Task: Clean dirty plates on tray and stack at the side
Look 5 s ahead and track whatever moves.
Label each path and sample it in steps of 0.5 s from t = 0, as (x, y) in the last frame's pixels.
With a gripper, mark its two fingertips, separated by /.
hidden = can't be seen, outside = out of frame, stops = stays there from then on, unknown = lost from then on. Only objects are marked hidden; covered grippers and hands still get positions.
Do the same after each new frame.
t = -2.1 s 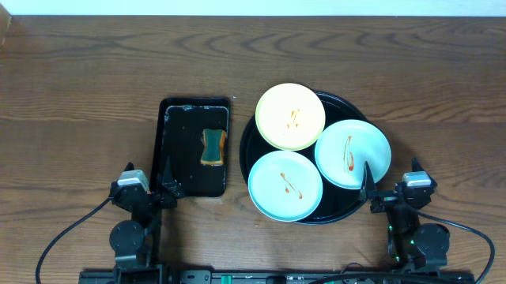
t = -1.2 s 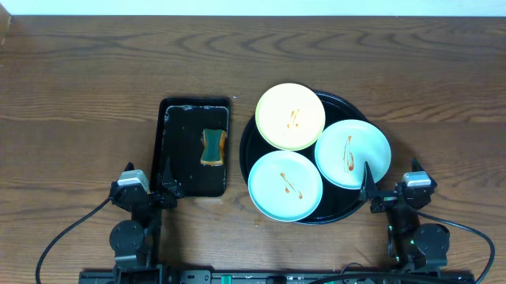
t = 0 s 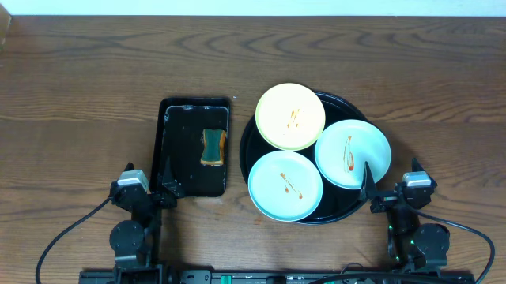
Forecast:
robot's left gripper: (131, 166)/(167, 160) (131, 166)/(167, 160) (131, 166)/(167, 160) (135, 166)/(171, 159) (138, 150)/(174, 142) (137, 134)/(173, 126) (169, 114)/(202, 113) (195, 137)/(220, 138) (199, 145)/(221, 145) (201, 145)/(220, 146) (208, 149)/(214, 149)
robot's right gripper: (366, 163)/(410, 160) (367, 163)/(411, 160) (371, 160)/(413, 161) (369, 137)/(412, 140) (358, 123)/(399, 122) (360, 124)/(402, 124) stops

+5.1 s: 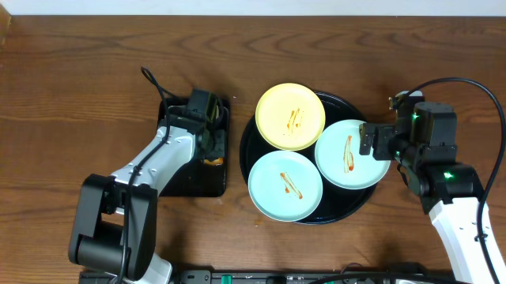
green and orange sponge: (213, 147) (212, 146) (210, 144) (209, 134) (207, 124) (206, 118) (209, 133) (211, 148) (212, 134) (225, 143) (232, 134)
black rectangular water tray: (191, 147) (191, 147) (191, 147) (191, 147) (191, 147) (191, 147) (191, 147) (191, 147) (191, 147) (198, 148) (202, 147)
robot's left gripper: (209, 149)/(213, 149) (212, 145)/(214, 145) (205, 146)/(207, 146) (203, 138)/(204, 138) (203, 138)/(204, 138) (197, 109)/(199, 108) (194, 101)/(196, 101) (207, 148)/(208, 147) (208, 135)/(209, 134) (224, 143)/(226, 143) (224, 135)/(225, 135)
robot's right gripper: (361, 127)/(402, 127) (366, 134)/(403, 135) (385, 144)/(405, 147) (376, 154)/(389, 156) (381, 155)/(382, 155) stops

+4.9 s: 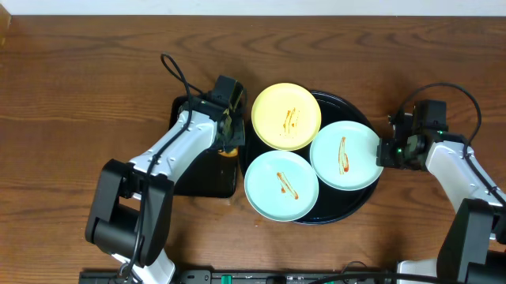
green and orange sponge: (229, 140) (244, 108) (303, 92) (325, 126) (348, 160) (351, 154) (351, 134) (350, 145) (327, 145) (318, 123) (228, 109)
robot's left gripper: (226, 140)/(228, 140) (241, 108)/(242, 108) (298, 96)/(299, 96) (351, 150)/(353, 150) (350, 166)/(352, 167) (325, 153)/(326, 154) (341, 130)/(342, 130) (345, 147)/(346, 147) (319, 146)/(320, 146) (305, 122)/(306, 122) (224, 106)/(225, 106)

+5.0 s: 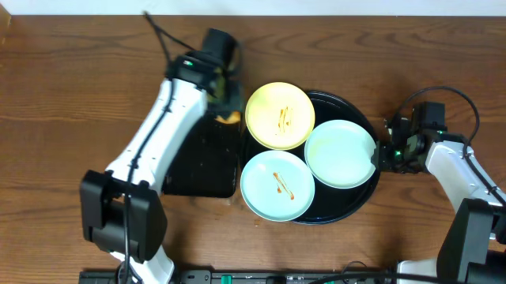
green and orange sponge: (228, 109) (210, 114) stops
pale green plate: (341, 154) (339, 154) (338, 153) (340, 155) (342, 156) (342, 157) (340, 156) (339, 155) (337, 152) (341, 146) (348, 138)
robot's left gripper: (224, 106)/(225, 106) (206, 111)/(207, 111) stops
robot's right gripper: (373, 160)/(378, 161) (371, 162)/(375, 163) (366, 164)/(370, 164) (362, 168)/(371, 171) (368, 174)/(381, 179) (359, 181)/(370, 188) (360, 166)/(370, 173) (362, 169)/(370, 174) (367, 163)/(367, 163) (368, 157)/(368, 157) (381, 151)/(381, 151)

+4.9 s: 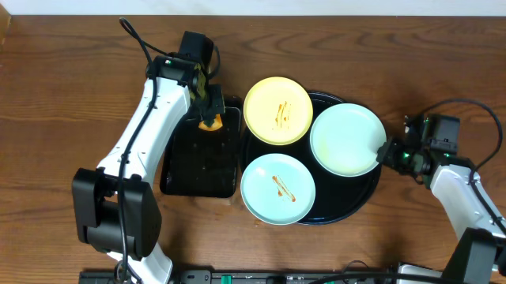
green and orange sponge: (210, 116) (210, 116) (210, 116) (210, 116) (210, 116) (210, 116) (210, 122) (207, 140) (205, 146) (204, 145) (200, 144)
pale green plate: (348, 140) (346, 134) (344, 128) (347, 124) (378, 108) (445, 116) (439, 126) stops
robot's left gripper: (206, 113)/(207, 113) (206, 113)/(207, 113) (206, 113)/(207, 113) (206, 113)/(207, 113) (206, 113)/(207, 113) (206, 113)/(207, 113) (205, 121)/(207, 120) (204, 140)/(205, 139) (194, 152)/(205, 150) (203, 148)/(204, 147) (191, 139)/(212, 136)
robot's right gripper: (380, 150)/(380, 150) (392, 133)/(392, 133) (376, 113)/(376, 113) (374, 101)/(374, 101) (414, 108)/(414, 108) (482, 133)/(482, 133) (470, 124)/(481, 131) (371, 135)/(388, 140) (327, 153)/(342, 152) (324, 158)/(337, 156) (325, 157)/(337, 155)

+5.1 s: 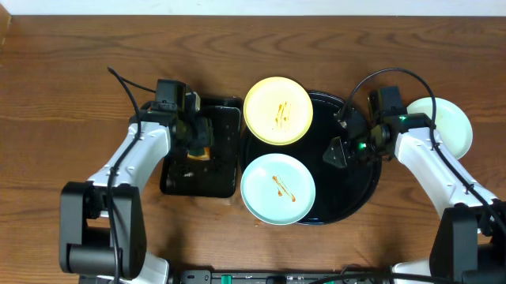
green and orange sponge: (199, 144) (201, 143) (204, 141) (204, 141) (204, 141) (204, 141) (204, 141) (204, 143) (209, 130) (227, 103) (225, 103)
light blue plate: (277, 189) (277, 189) (277, 189) (277, 189) (277, 189) (276, 188) (281, 191) (319, 155) (326, 158) stops
robot's left gripper: (191, 139)/(212, 137) (202, 140)/(204, 140) (202, 140)/(204, 140) (202, 140)/(204, 140) (202, 140)/(204, 140) (202, 140)/(204, 140) (202, 141)/(204, 140) (202, 142)/(203, 141) (207, 125)/(209, 125) (224, 102)/(225, 102) (218, 101)/(220, 101)
robot's right gripper: (325, 157)/(337, 156) (325, 158)/(337, 157) (325, 168)/(337, 167) (313, 187)/(324, 186) (306, 187)/(316, 186) (308, 194)/(315, 194) (311, 184)/(311, 184) (354, 153)/(354, 153) (360, 156)/(360, 156) stops

